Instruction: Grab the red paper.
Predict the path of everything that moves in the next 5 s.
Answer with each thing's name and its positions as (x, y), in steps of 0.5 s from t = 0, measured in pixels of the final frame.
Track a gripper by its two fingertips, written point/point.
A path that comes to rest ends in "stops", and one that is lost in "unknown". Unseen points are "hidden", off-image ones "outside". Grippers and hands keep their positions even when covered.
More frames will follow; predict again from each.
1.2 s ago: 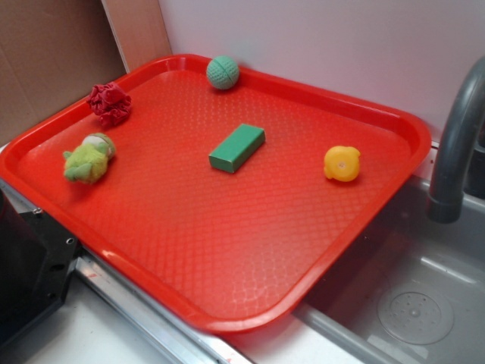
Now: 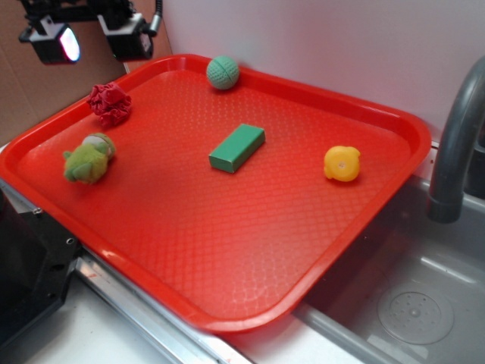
crumpled red paper: (109, 104) (109, 104) (110, 104) (116, 101) (132, 94) hidden hidden (149, 83) stops
robot's right gripper: (71, 63)/(129, 60) (73, 84)/(128, 79) (92, 98)/(143, 97) (95, 112)/(144, 112) (121, 110)/(161, 112) (133, 112)/(149, 113) (130, 113)/(143, 114) (110, 92)/(140, 89) (113, 76)/(159, 70) (118, 78)/(163, 70) (122, 76)/(166, 66)

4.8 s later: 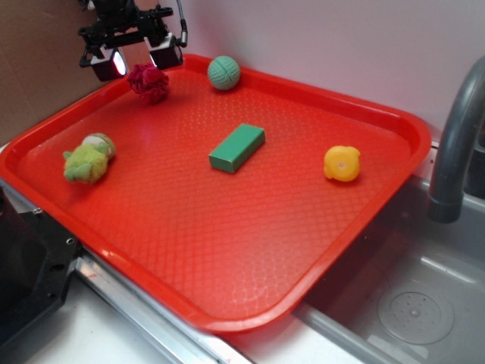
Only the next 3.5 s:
crumpled red paper: (149, 83) (149, 83) (151, 83) (153, 83) (153, 82) (153, 82) (151, 84) (107, 60)
robot's right gripper: (120, 77)/(165, 67) (125, 78)/(169, 68) (127, 80)/(171, 71) (136, 88)/(172, 82) (140, 88)/(170, 84) (140, 90)/(171, 86) (139, 90)/(170, 87) (97, 68)/(130, 64)

